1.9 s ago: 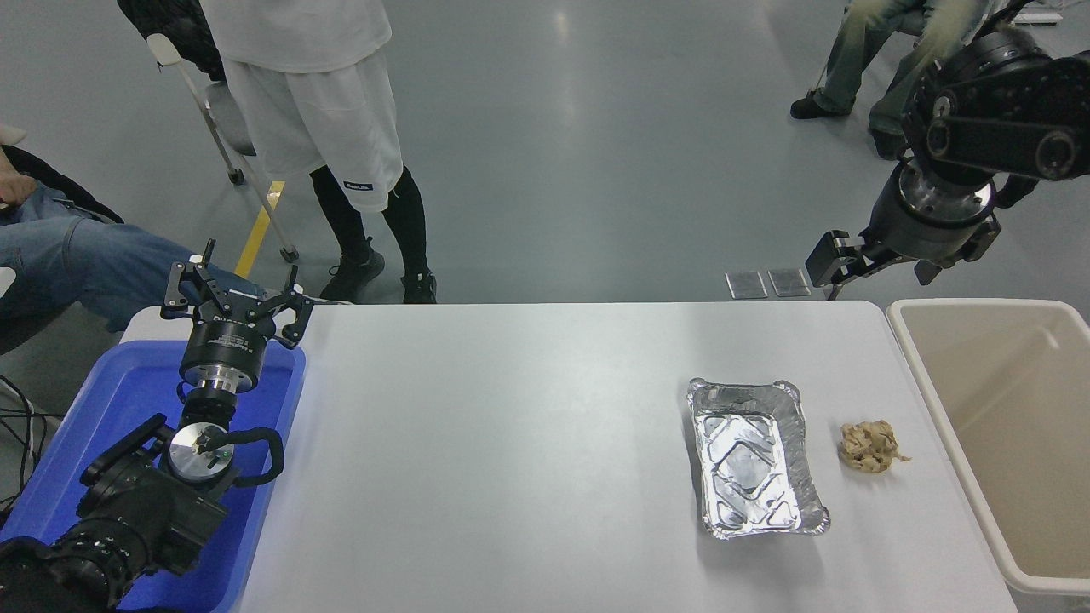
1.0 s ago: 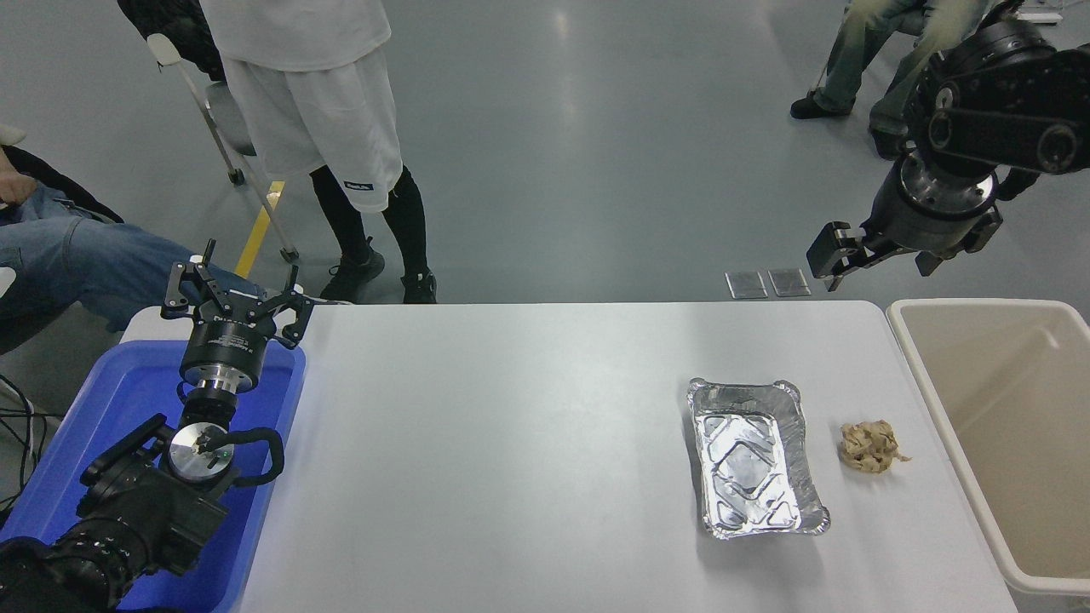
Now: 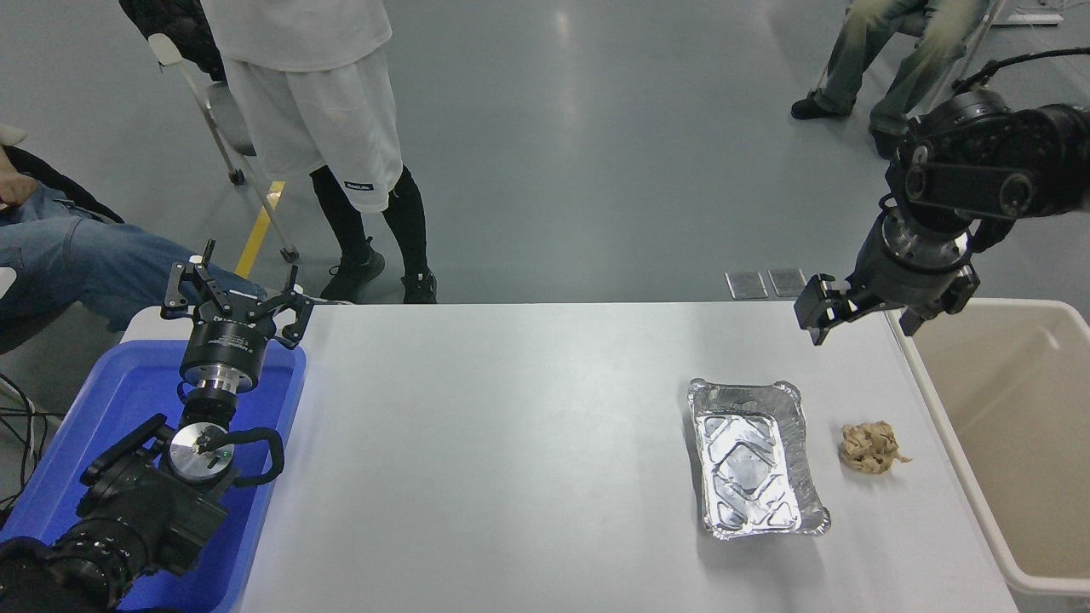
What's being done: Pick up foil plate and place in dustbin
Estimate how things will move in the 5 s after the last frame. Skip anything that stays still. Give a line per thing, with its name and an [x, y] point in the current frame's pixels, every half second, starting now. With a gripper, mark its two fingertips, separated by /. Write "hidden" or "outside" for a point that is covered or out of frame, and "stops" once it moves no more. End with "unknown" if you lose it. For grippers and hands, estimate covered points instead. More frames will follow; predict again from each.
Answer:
silver foil plate: [754, 458] [754, 458] [754, 458] [754, 458] [754, 458] [758, 457] [767, 450] [772, 434] [799, 394] [827, 327] [855, 261]
robot's right gripper: [825, 333]/[909, 324] [807, 401]/[883, 401] [797, 429]/[867, 427] [788, 455]/[856, 455] [783, 467]/[841, 471] [808, 482]/[808, 482] [805, 486]/[805, 486] [815, 464]/[815, 464] [847, 418]/[847, 418] [896, 359]/[896, 359] [915, 272]/[915, 272]

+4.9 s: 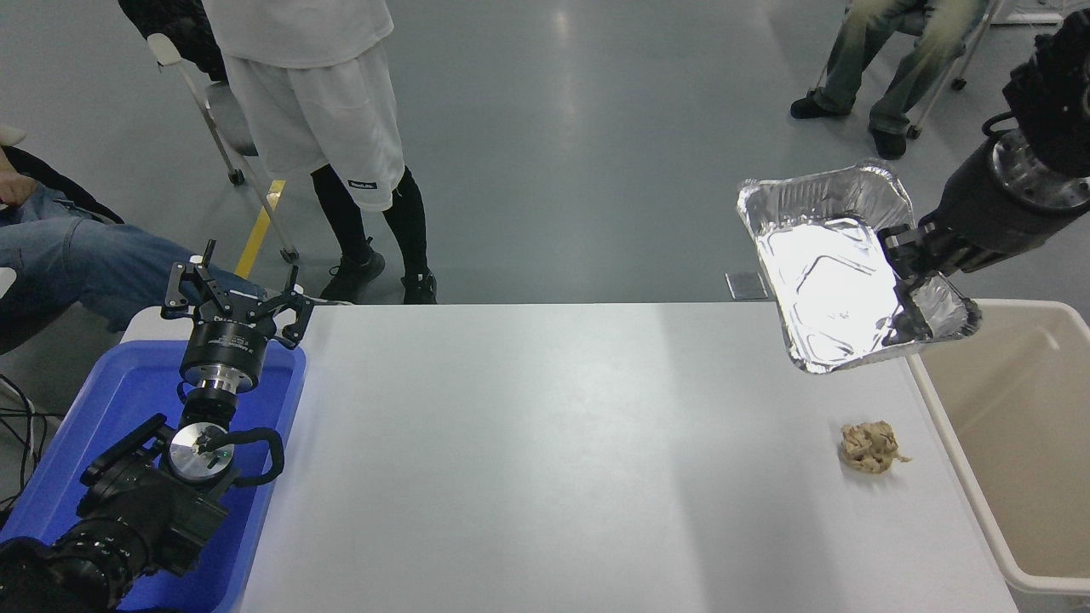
silver foil plate: [850, 267] [877, 235] [984, 250] [1079, 291] [1088, 355] [1088, 395] [1088, 410] hidden hidden hidden hidden
robot's right gripper: [910, 285]/[910, 285] [947, 254]/[947, 254] [1053, 278]/[1053, 278] outside outside outside outside outside outside outside [1074, 329]/outside

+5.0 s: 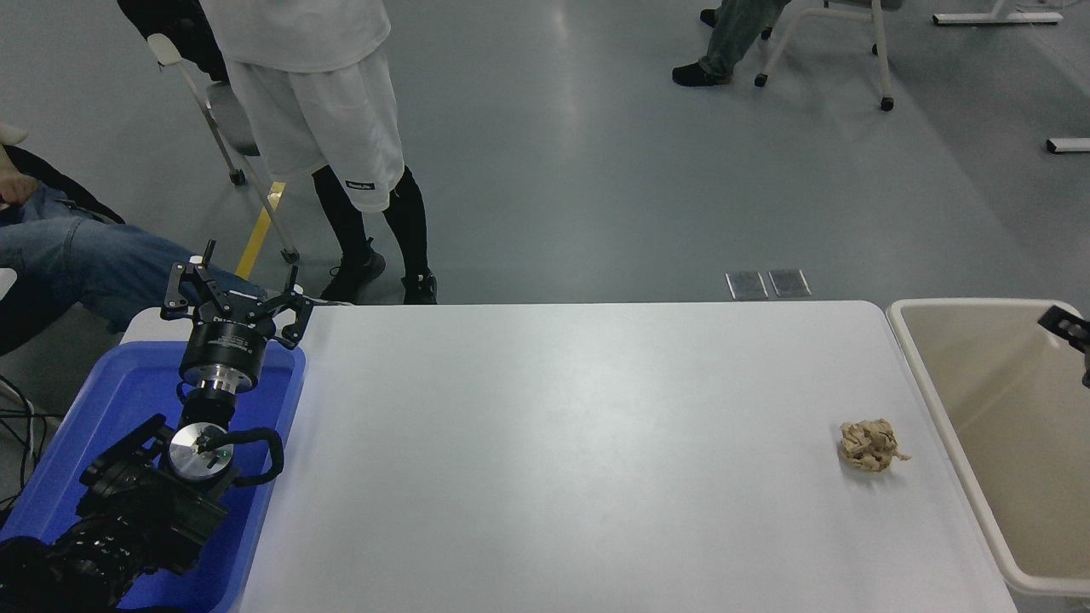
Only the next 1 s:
robot's right gripper: [1073, 328]/outside [987, 297]/[1075, 317] [921, 296]/[1013, 293]

